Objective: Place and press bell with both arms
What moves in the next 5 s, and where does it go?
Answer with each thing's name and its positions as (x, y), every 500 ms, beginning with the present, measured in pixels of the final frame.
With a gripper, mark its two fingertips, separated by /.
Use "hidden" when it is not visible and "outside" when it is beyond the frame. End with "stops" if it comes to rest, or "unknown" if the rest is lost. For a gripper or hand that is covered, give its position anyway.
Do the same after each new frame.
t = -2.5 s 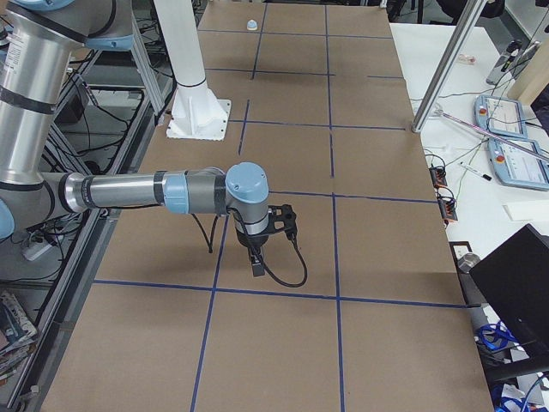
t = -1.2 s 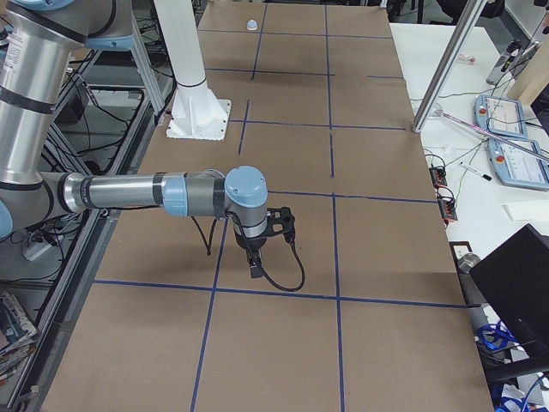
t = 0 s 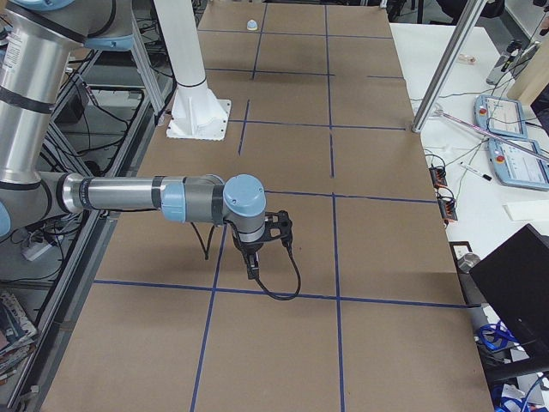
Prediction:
small light-blue and white bell: (252, 25) (252, 25) (252, 25) (252, 25) (252, 25) (252, 25) (253, 25) (259, 28) (264, 32) (273, 47) (283, 68)
robot's left gripper: outside outside/(274, 4) (269, 9)/(267, 16) (260, 18)/(255, 25) (255, 20)/(250, 26) (255, 22)/(249, 28) (254, 24)/(248, 29) (253, 26)/(248, 30) (260, 31)/(256, 34) (276, 47)/(273, 50) (283, 70)/(282, 72)

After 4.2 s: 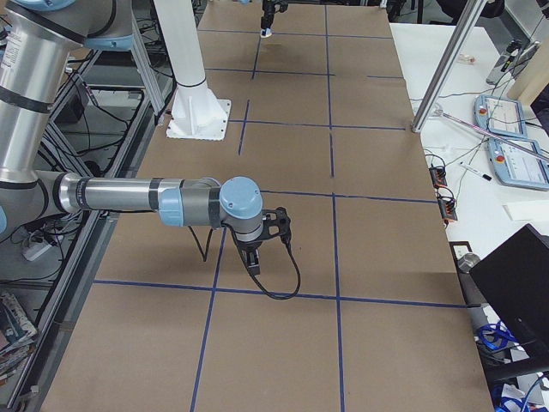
small light-blue and white bell: (266, 33) (277, 54) (285, 76) (291, 99) (296, 110) (301, 119) (303, 122) (303, 122) hidden hidden hidden
robot's left gripper: (266, 34)/(262, 37) (278, 55)/(276, 57) (286, 76)/(286, 79) (290, 99)/(290, 106) (298, 116)/(301, 124) (301, 119)/(304, 127) (301, 119)/(304, 127) (301, 119)/(304, 127) (301, 114)/(306, 125) (307, 93)/(314, 102) (305, 72)/(310, 80)
robot's right gripper: (249, 240)/(254, 269) (251, 239)/(256, 268) (251, 238)/(257, 267) (252, 238)/(257, 267) (252, 238)/(257, 266) (252, 237)/(257, 265) (252, 236)/(257, 265) (252, 236)/(257, 265) (252, 236)/(257, 265) (267, 218)/(271, 246) (303, 168)/(305, 193)

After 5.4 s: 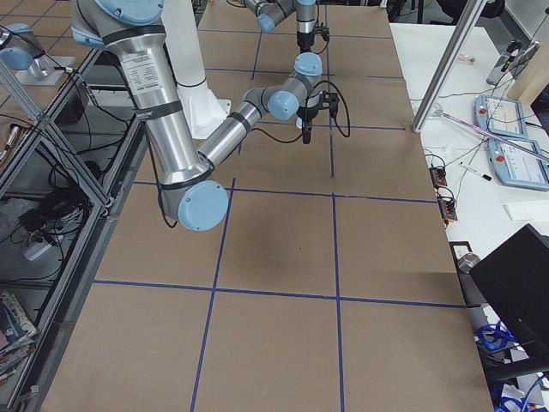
robot's left gripper: (303, 68)/(306, 76) (302, 68)/(304, 77) (298, 71)/(300, 80) (296, 72)/(298, 81) (293, 67)/(295, 75) (292, 65)/(293, 73) (292, 65)/(293, 73) (292, 65)/(293, 73) (292, 65)/(293, 73) (293, 64)/(292, 72) (299, 51)/(296, 60)
robot's right gripper: (307, 125)/(306, 144) (309, 110)/(307, 121) (308, 109)/(308, 109) (307, 112)/(307, 112) (308, 115)/(308, 115) (305, 115)/(305, 115) (304, 117)/(304, 117) (304, 118)/(304, 118) (310, 108)/(310, 108) (306, 115)/(306, 116) (305, 136)/(304, 151)

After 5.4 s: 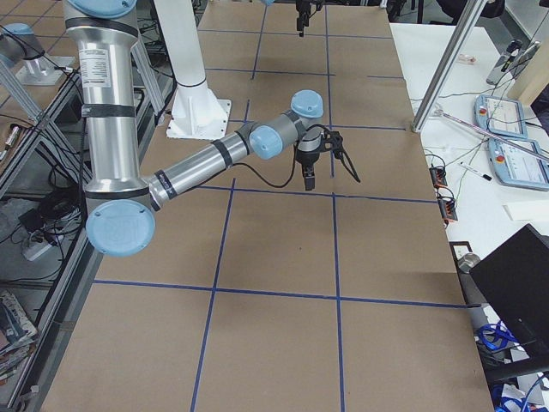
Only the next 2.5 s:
robot's left gripper: (305, 29)/(300, 39) (302, 6)/(296, 13) outside/(285, 2) outside outside outside
robot's right gripper: (304, 168)/(308, 190) (287, 204)/(293, 228) (268, 229)/(275, 256) (259, 242)/(265, 271) (258, 245)/(263, 274) (256, 246)/(262, 275)

